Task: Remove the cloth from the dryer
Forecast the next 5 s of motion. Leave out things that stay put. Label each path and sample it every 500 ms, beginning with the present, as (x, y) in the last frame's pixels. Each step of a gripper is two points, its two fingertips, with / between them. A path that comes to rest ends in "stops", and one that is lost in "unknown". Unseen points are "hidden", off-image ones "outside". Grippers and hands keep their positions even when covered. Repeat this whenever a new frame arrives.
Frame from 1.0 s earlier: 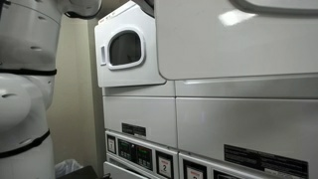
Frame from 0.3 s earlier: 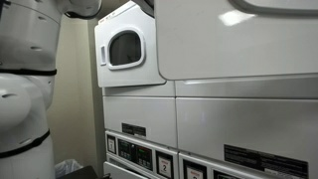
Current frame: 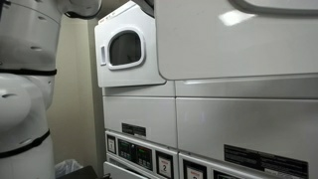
black two-finger gripper: (220, 32)/(241, 30) (221, 32)/(243, 30) (226, 34)/(247, 31) (232, 39)/(253, 36) (240, 45)/(260, 43) (248, 54)/(266, 52) (255, 59)/(263, 57) (258, 55)/(261, 54) (253, 43)/(256, 43) (243, 32)/(246, 32) (235, 33)/(238, 33)

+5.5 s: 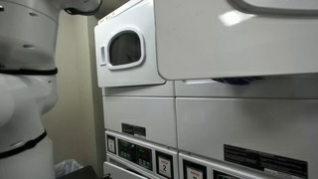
purple plaid cloth: (238, 65) (228, 71) (219, 80) (214, 97) (212, 119) (218, 139) (234, 159) (243, 172) hidden hidden hidden
white dryer door: (238, 37) (238, 37) (238, 37) (238, 37) (238, 37) (243, 36) (269, 29) (302, 18) (307, 16) (310, 15) (310, 15)
black two-finger gripper: (228, 35)/(231, 34) (215, 44)/(219, 44) (201, 59)/(205, 59) (194, 82)/(198, 82) (191, 105)/(196, 106) (202, 125)/(207, 125) (223, 145)/(228, 146) (232, 152)/(241, 154) (229, 152)/(247, 156) (225, 144)/(250, 148) (220, 118)/(246, 119)

